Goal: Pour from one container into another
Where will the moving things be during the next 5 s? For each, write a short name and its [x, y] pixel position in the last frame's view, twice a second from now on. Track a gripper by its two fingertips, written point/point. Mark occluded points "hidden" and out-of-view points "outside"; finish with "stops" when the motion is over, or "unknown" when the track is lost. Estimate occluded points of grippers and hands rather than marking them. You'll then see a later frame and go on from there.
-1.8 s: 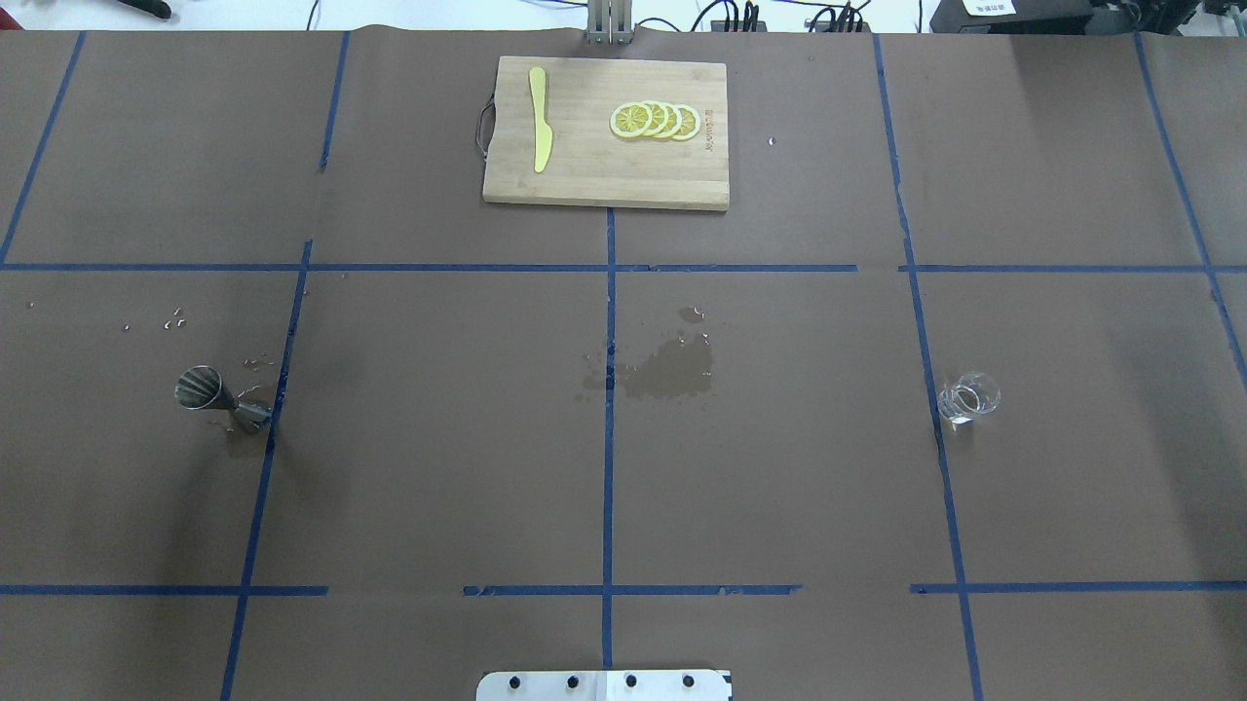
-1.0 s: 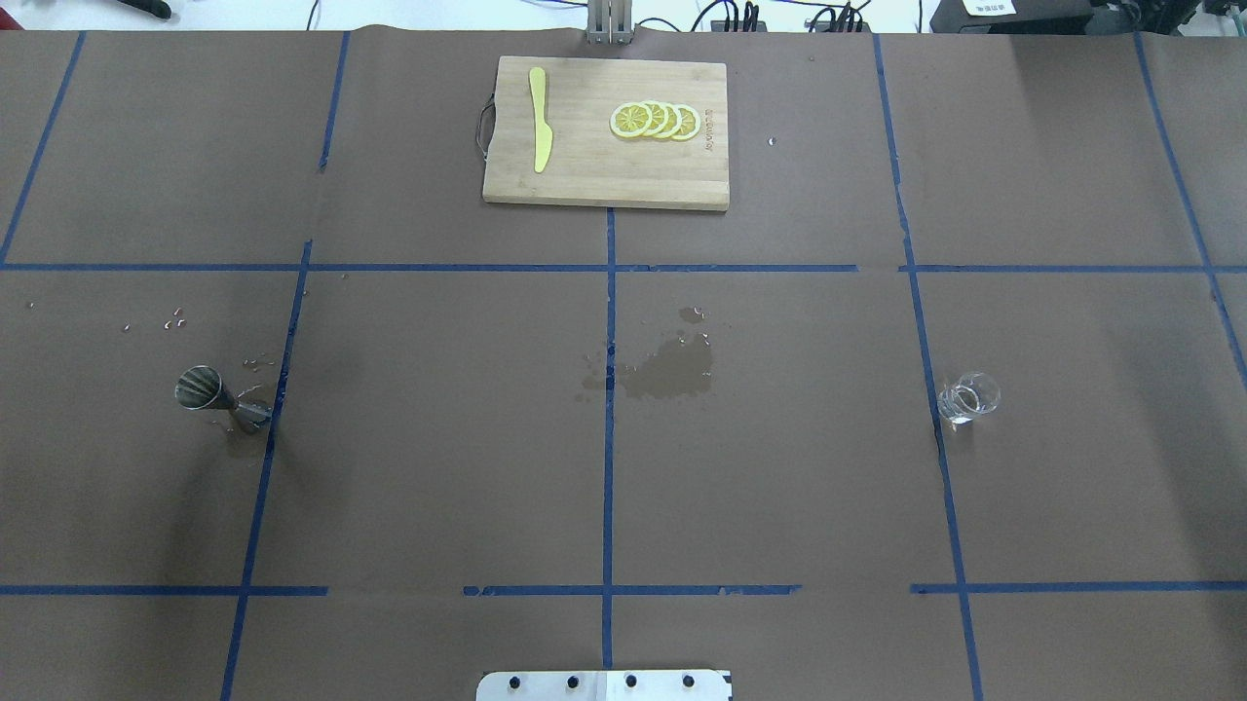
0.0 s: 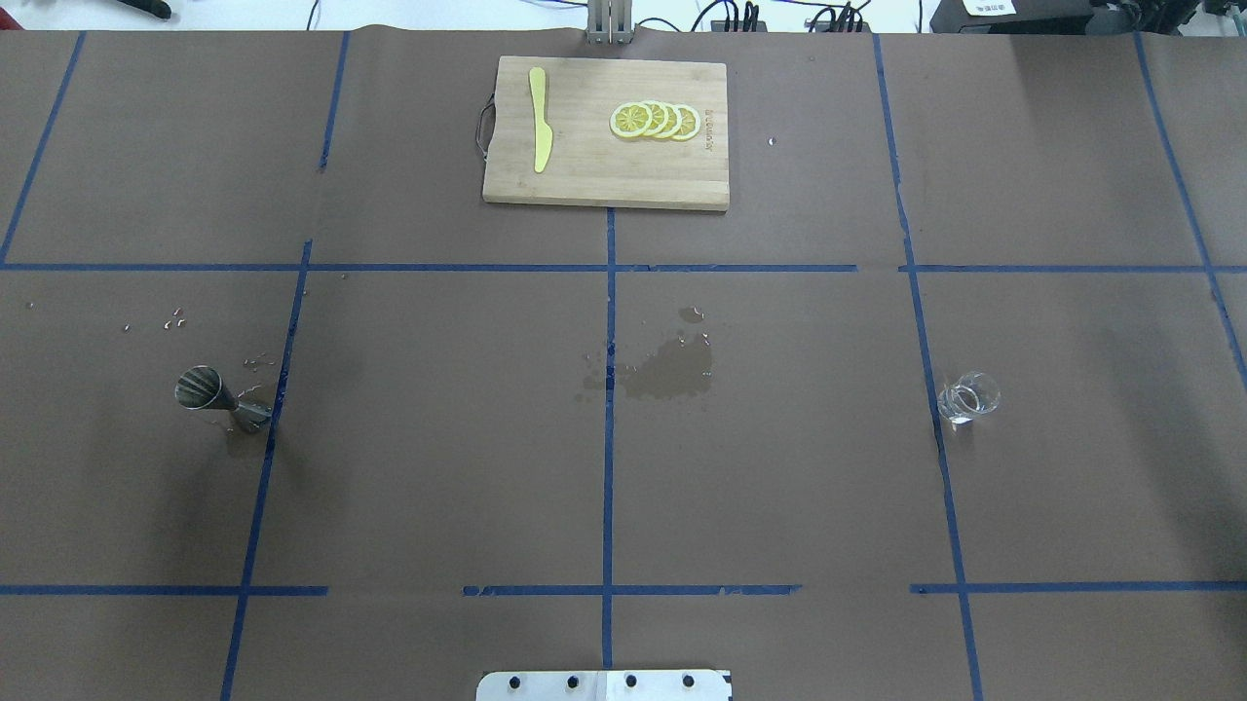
robot's left gripper: outside outside [3, 234]/[56, 258] [118, 274]/[178, 292] [139, 304]/[209, 324] [154, 352]/[229, 365] [160, 378]/[234, 389] [173, 393]/[244, 404] [186, 397]/[255, 407] [212, 393]/[248, 398] [222, 396]/[257, 401]

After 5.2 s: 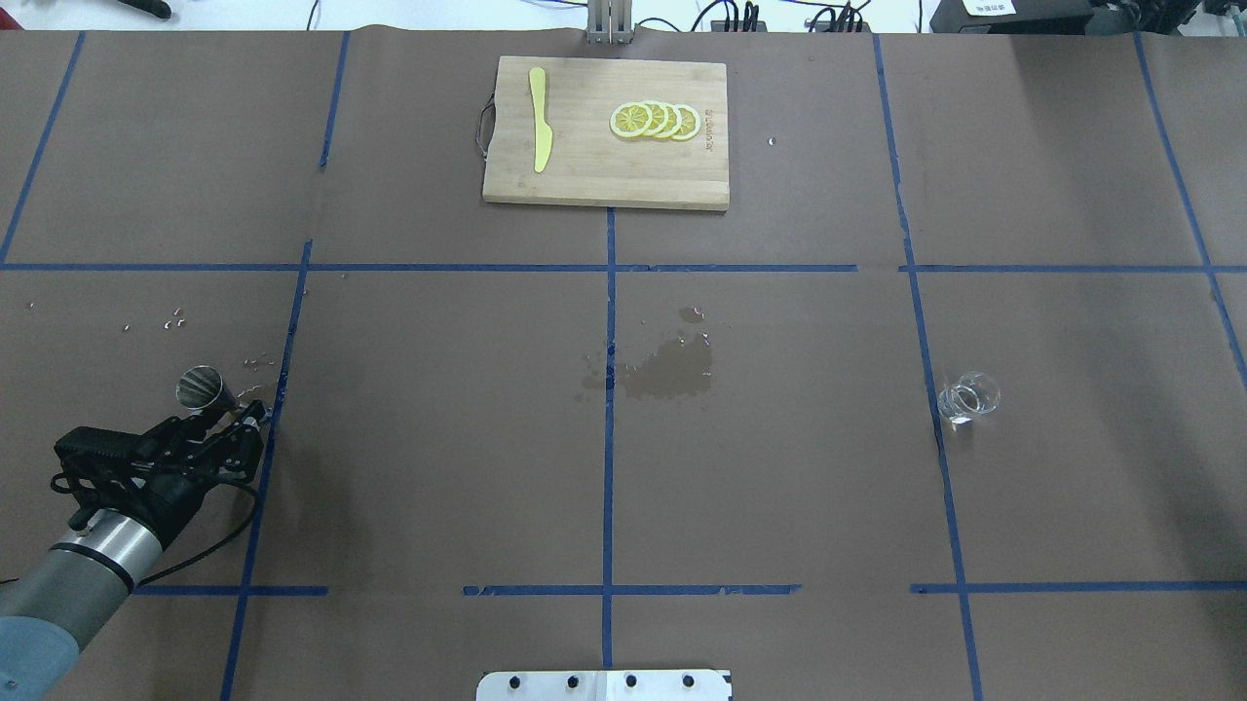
steel jigger: [222, 399] [222, 399] [222, 399] [220, 394] [216, 387] [228, 388] [262, 391] [344, 364] [457, 317] [548, 288] [569, 286]
robot's left gripper: [226, 399]/[261, 404] [228, 399]/[259, 404] [226, 398]/[258, 403] [227, 392]/[244, 394] [224, 386]/[239, 388] [226, 379]/[242, 383] [268, 392]/[281, 403] [354, 364]/[362, 380] [467, 320]/[471, 337] [556, 293]/[560, 309] [577, 292]/[580, 308]
robot's right gripper: outside outside outside outside outside outside outside outside outside [1183, 271]/outside [1016, 324]/[1101, 319]

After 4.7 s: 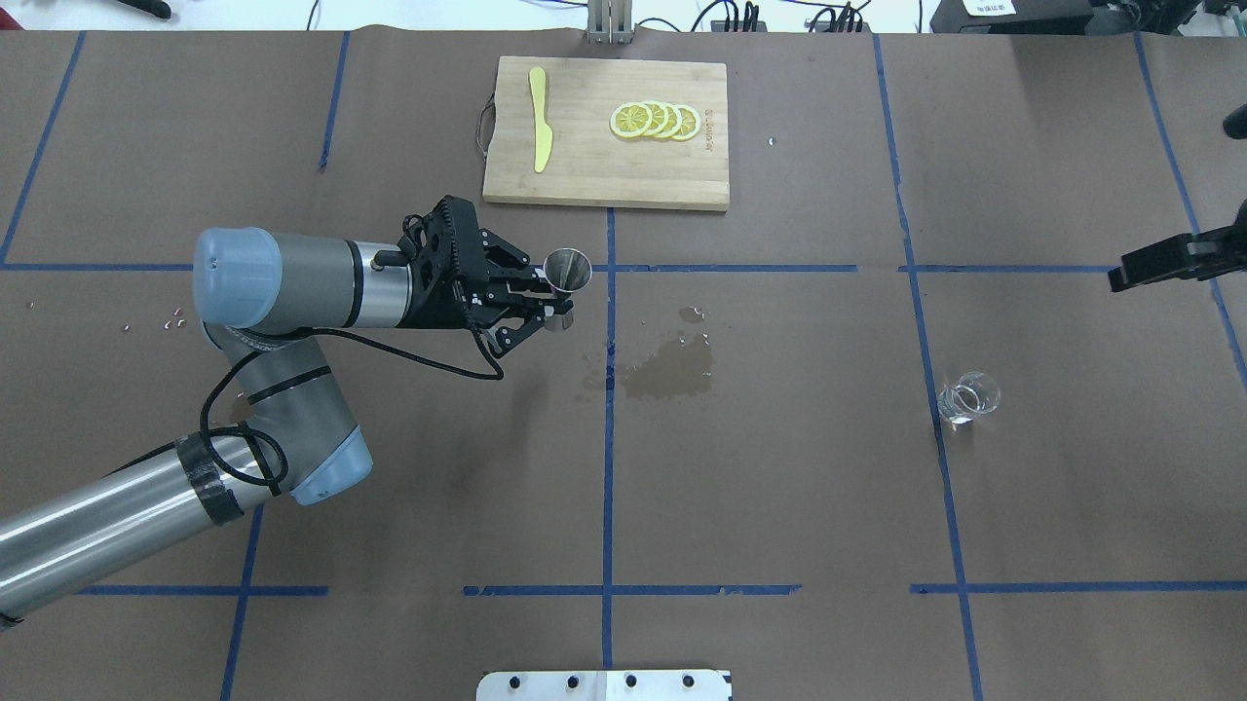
small clear glass cup: [968, 399] [968, 399] [968, 399] [968, 399] [968, 399] [968, 399] [968, 399] [968, 399] [968, 392] [968, 381] [968, 362]
robot's right gripper: [1119, 283]/[1198, 272] [977, 351]/[1062, 347] [957, 402]/[1041, 396] [950, 404]/[1030, 399] [941, 406]/[1019, 401] [936, 411]/[1011, 406] [920, 410]/[994, 406] [931, 394]/[1003, 391] [941, 386]/[991, 384] [948, 374]/[988, 372] [943, 352]/[985, 346]

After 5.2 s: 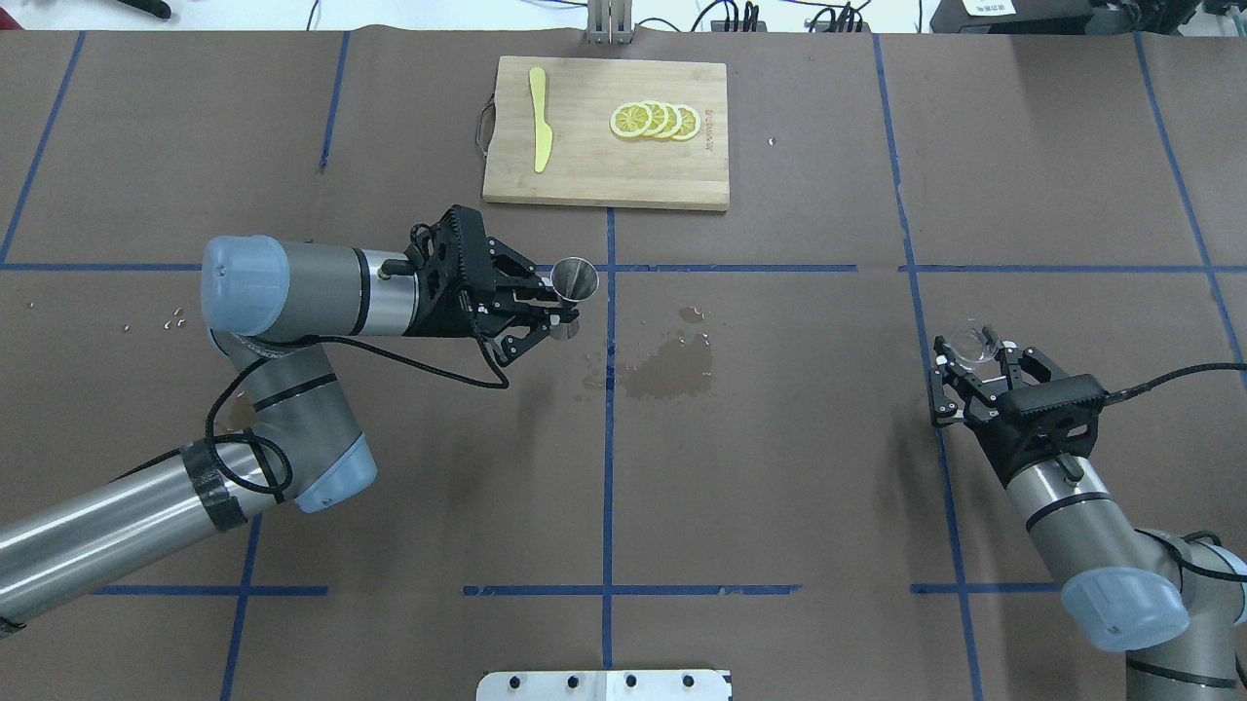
steel jigger: [571, 294] [578, 299] [588, 309] [600, 319] [604, 323] [604, 323] [604, 323] [604, 323] hidden [604, 323] [604, 323]
small clear glass cup: [966, 347] [920, 309] [843, 278] [762, 249] [706, 247] [675, 266] [649, 281] [635, 282] [628, 279] [626, 269] [630, 267]
robot's left gripper: [574, 300]/[578, 316] [580, 304]/[583, 320] [590, 320]/[593, 336] [603, 330]/[607, 346] stops
robot's right gripper: [940, 339]/[982, 329] [891, 305]/[930, 288] [822, 274]/[863, 255] [739, 245]/[782, 223] [676, 252]/[719, 226] [652, 284]/[693, 257] [638, 290]/[676, 262] [624, 293]/[659, 263] [623, 288]/[654, 257] [624, 278]/[650, 244] [631, 275]/[652, 239]

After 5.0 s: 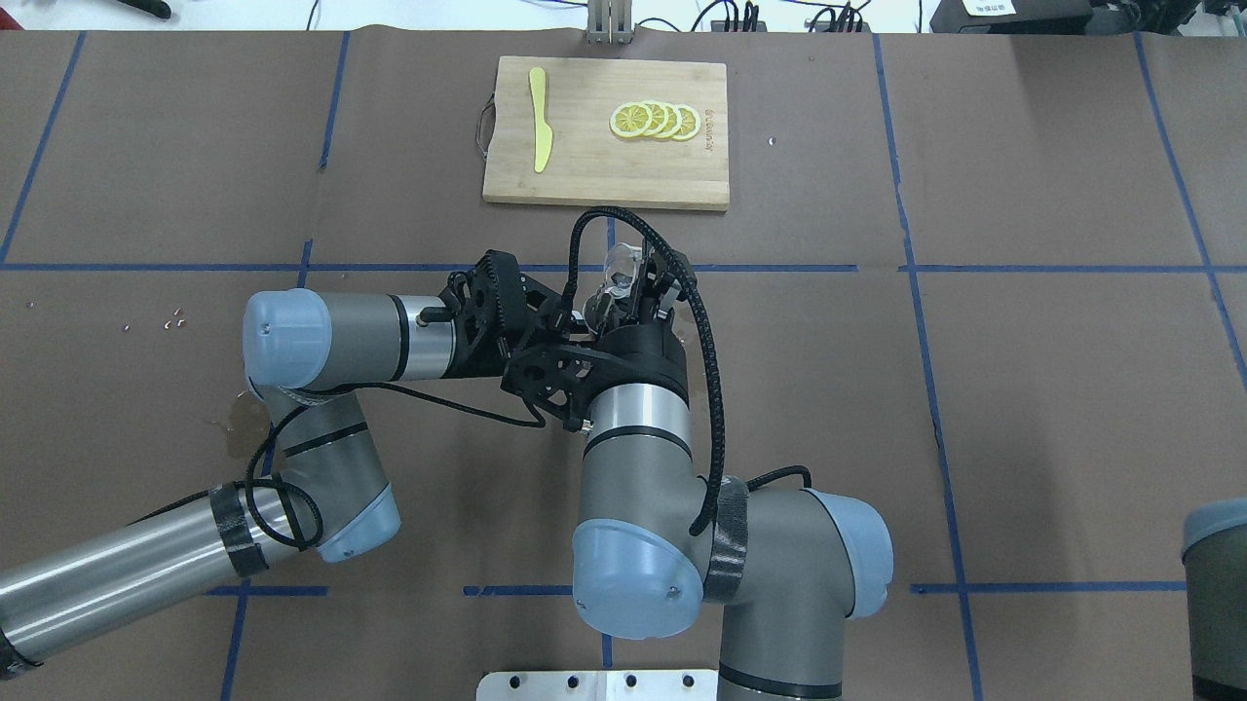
small clear glass cup: [629, 267] [643, 263] [649, 262] [653, 261] [657, 259] [656, 257] [653, 256] [626, 248] [638, 216] [658, 205] [680, 202]
robot's left gripper: [604, 331]/[608, 347] [604, 330]/[608, 347] [604, 330]/[608, 346] [604, 330]/[608, 346] [604, 330]/[608, 346] [604, 330]/[608, 346] [604, 330]/[608, 346] [603, 329]/[607, 345] [601, 327]/[605, 343] [599, 322]/[604, 338] [588, 302]/[592, 319]
robot's right gripper: [630, 275]/[652, 239] [635, 274]/[653, 237] [638, 274]/[654, 236] [639, 274]/[655, 236] [644, 271]/[658, 233] [645, 270]/[657, 232] [641, 269]/[654, 230] [620, 257]/[643, 217] [622, 230]/[654, 192] [662, 208]/[699, 172] [690, 205]/[728, 172]

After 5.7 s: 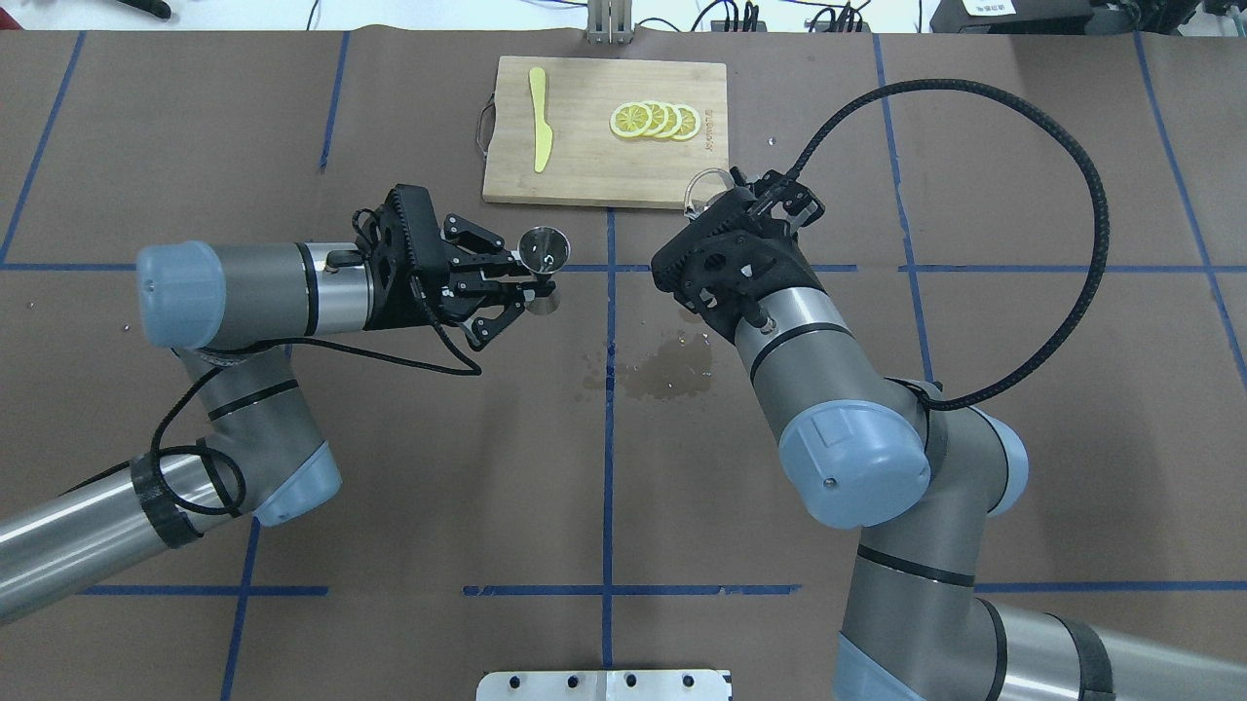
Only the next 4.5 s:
steel jigger: [542, 265] [418, 279] [306, 285] [205, 269] [121, 258] [127, 291] [142, 329] [141, 346] [156, 376] [168, 395]
robot's left gripper: [535, 269]/[541, 286] [451, 280]/[457, 297] [305, 288]/[312, 305] [186, 251]/[198, 265] [131, 255]/[145, 267] [147, 295]/[161, 306] [156, 329]/[171, 338] [151, 346]/[167, 354] [164, 380]/[180, 386] [188, 397]/[204, 404]

